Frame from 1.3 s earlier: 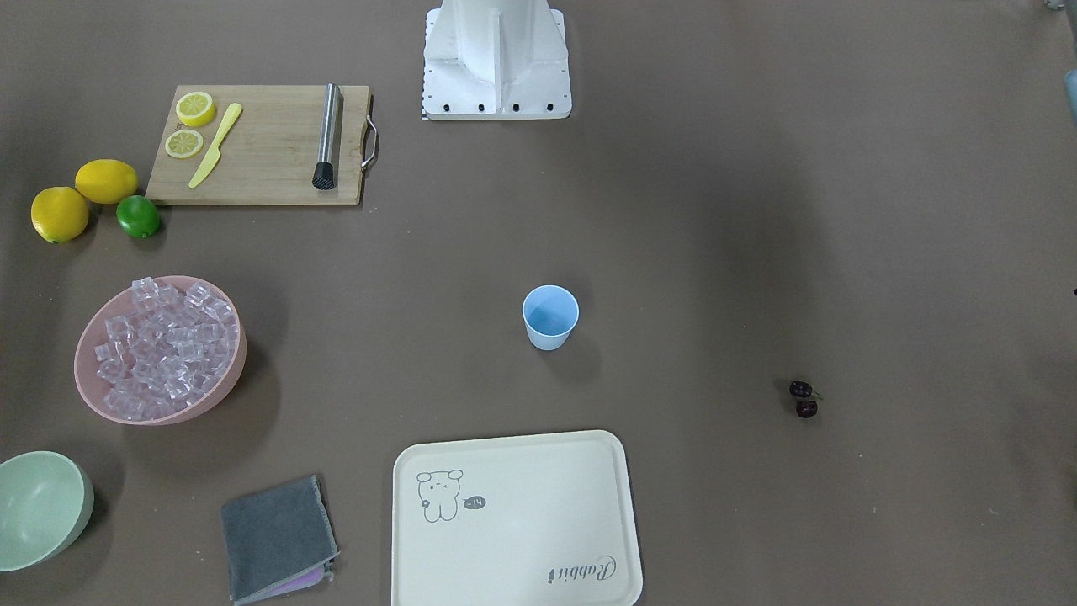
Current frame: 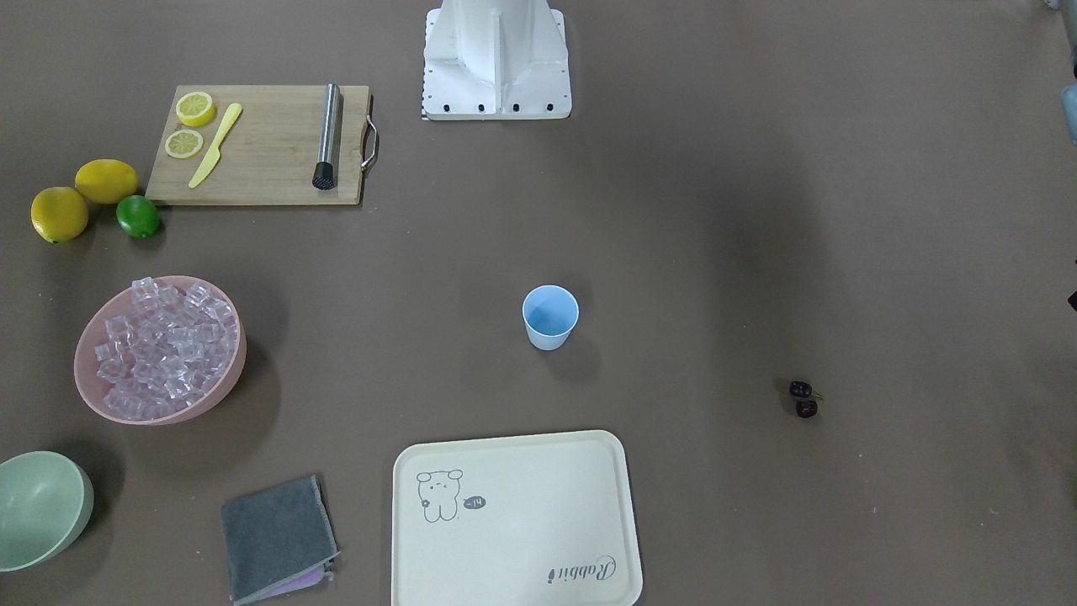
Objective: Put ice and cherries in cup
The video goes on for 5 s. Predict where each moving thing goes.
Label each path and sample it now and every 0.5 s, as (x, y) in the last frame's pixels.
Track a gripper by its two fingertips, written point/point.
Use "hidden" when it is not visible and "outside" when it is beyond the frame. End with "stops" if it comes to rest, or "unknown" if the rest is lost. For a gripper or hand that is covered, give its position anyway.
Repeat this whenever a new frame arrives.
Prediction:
clear ice cube: (146, 293) (146, 293) (146, 293) (146, 293) (147, 293) (148, 293) (150, 293) (169, 293) (195, 293) (266, 284) (386, 265)
robot's left gripper: outside outside/(1065, 316) outside/(1058, 328) outside/(1057, 329) outside/(1056, 330) outside/(1056, 331) outside/(1057, 332) outside/(1055, 332) outside/(1049, 332) outside/(1040, 335) (1059, 359)/(989, 339)
robot's right gripper: outside (118, 298)/(44, 310) (180, 293)/(110, 308) (186, 283)/(119, 300) (192, 281)/(125, 299) (186, 281)/(130, 296) (180, 283)/(132, 295) (166, 289)/(146, 294) (180, 290)/(159, 296) (333, 277)/(311, 281) (525, 258)/(504, 259)

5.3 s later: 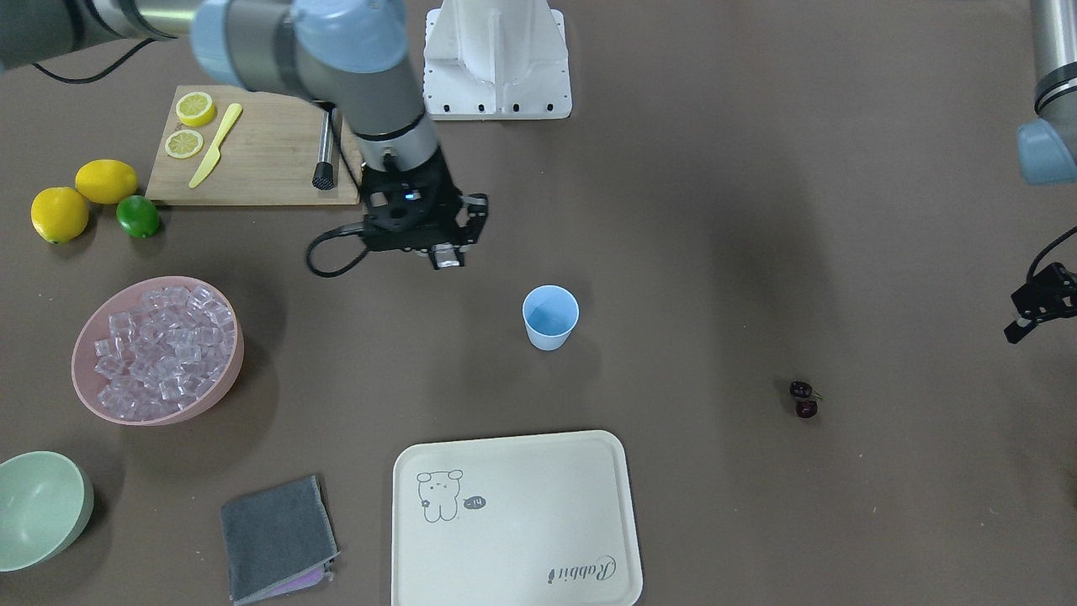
clear ice cube: (446, 256) (494, 276) (542, 296) (554, 308) (553, 318) stops
robot's left gripper: (1032, 360)/(964, 338) (1006, 361)/(939, 337) (998, 363)/(932, 338) (994, 363)/(928, 338) (994, 363)/(928, 337) (993, 361)/(928, 335) (993, 361)/(928, 335) (992, 361)/(927, 335) (989, 362)/(924, 335) (989, 362)/(924, 335) (984, 367)/(918, 341)
robot's right gripper: (562, 259)/(542, 260) (572, 279)/(552, 280) (569, 303)/(549, 304) (571, 309)/(538, 310) (569, 298)/(499, 301) (392, 281)/(322, 292) (234, 307)/(160, 324) (191, 357)/(122, 377) (189, 360)/(122, 380) (211, 352)/(146, 373) (220, 345)/(157, 368)

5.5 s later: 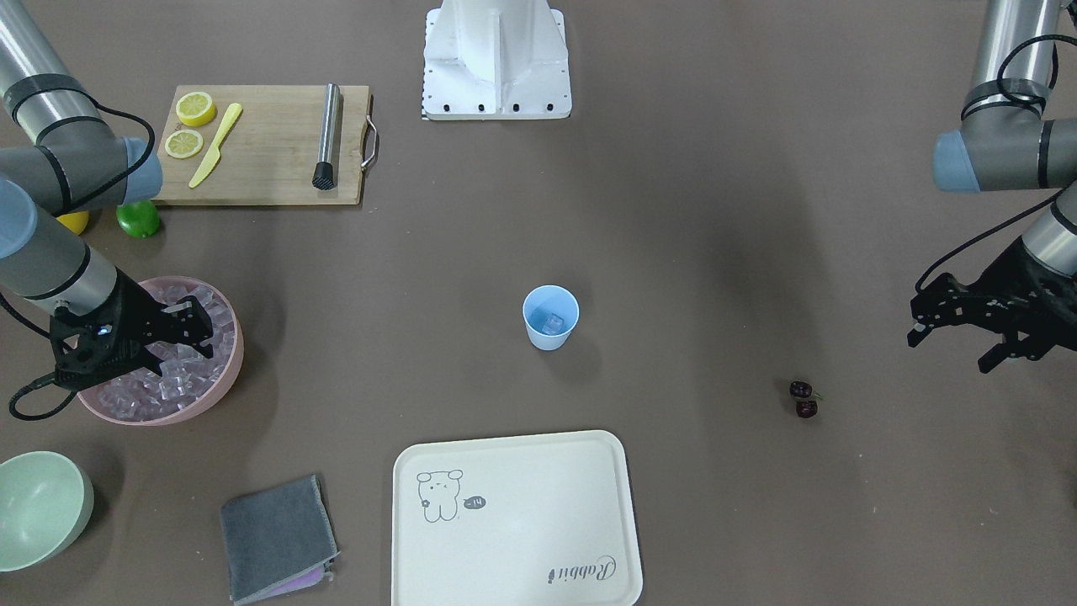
clear ice cube: (178, 352) (230, 343) (281, 333) (354, 317) (455, 291) (539, 271) (542, 281) (545, 290) (545, 299) (544, 308) (544, 316)
robot's left gripper: (979, 367)/(912, 342) (978, 366)/(912, 341) (979, 367)/(913, 342) (971, 375)/(906, 350) (923, 388)/(860, 363) (865, 381)/(806, 359) (842, 379)/(784, 358) (848, 387)/(789, 366) (849, 388)/(790, 368) (842, 394)/(783, 374) (842, 406)/(783, 387)
robot's right gripper: (216, 347)/(165, 366) (209, 350)/(176, 363) (246, 328)/(208, 339) (414, 320)/(375, 324) (533, 279)/(495, 280) (559, 273)/(523, 272) (564, 281)/(528, 281) (564, 299)/(529, 299) (563, 306)/(528, 305) (580, 302)/(514, 301) (493, 317)/(424, 318)

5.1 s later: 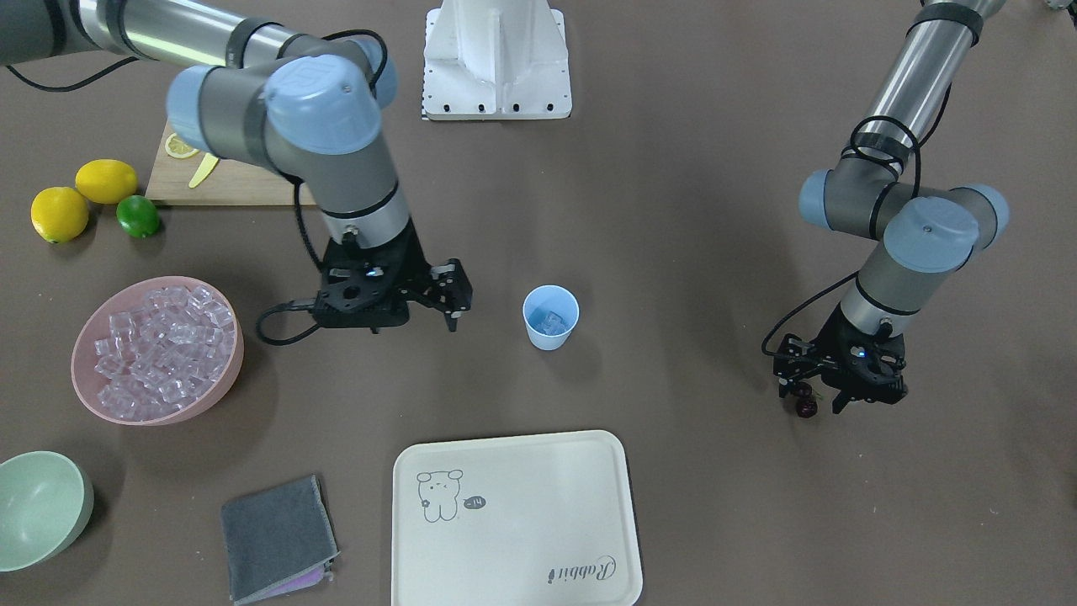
pair of dark cherries: (804, 399) (777, 387) (750, 374) (724, 362) (651, 338) (573, 313) (542, 306) (543, 310) stops
robot's left gripper: (838, 406)/(782, 388) (809, 397)/(787, 390) (797, 388)/(782, 384) (749, 359)/(732, 354) (623, 320)/(606, 316) (558, 294)/(542, 289) (555, 293)/(539, 289) (579, 296)/(533, 284) (724, 331)/(657, 315) (1035, 331)/(962, 313) outside/(1066, 255)
robot's right gripper: (456, 324)/(387, 325) (323, 320)/(251, 326) (175, 316)/(99, 331) (24, 295)/outside outside outside outside outside outside outside outside

